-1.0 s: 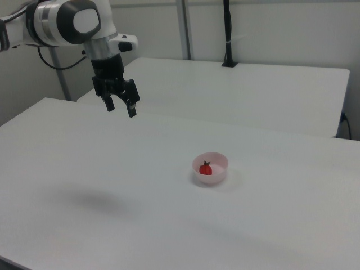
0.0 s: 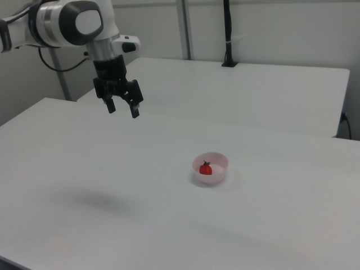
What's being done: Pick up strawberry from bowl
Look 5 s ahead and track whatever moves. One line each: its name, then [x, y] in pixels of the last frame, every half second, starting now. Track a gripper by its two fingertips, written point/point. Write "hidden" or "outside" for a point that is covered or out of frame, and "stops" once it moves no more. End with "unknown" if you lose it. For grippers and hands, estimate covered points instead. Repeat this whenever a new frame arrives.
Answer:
red strawberry: [206, 170] [206, 170] [206, 170] [206, 170] [206, 170] [206, 170] [206, 168] [207, 165] [209, 161] [235, 180] [261, 199]
gripper: [137, 117]/[115, 113] [169, 126]/[148, 122] [205, 146]/[182, 142] [215, 156]/[193, 153] [218, 162]/[198, 159] [218, 167]/[199, 165] [218, 173]/[200, 170] [215, 174]/[204, 172] [217, 163]/[206, 162] [228, 158]/[215, 157] [271, 196]/[255, 196]

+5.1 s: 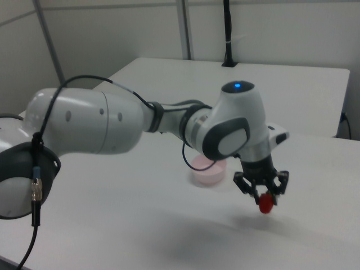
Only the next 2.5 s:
red strawberry: [266, 202] [266, 211] [266, 217] stops
gripper: [277, 202]/[261, 202] [280, 212]/[262, 211] [270, 176]/[240, 177] [190, 128]/[166, 125] [143, 118]/[124, 114] [129, 113]/[110, 108]

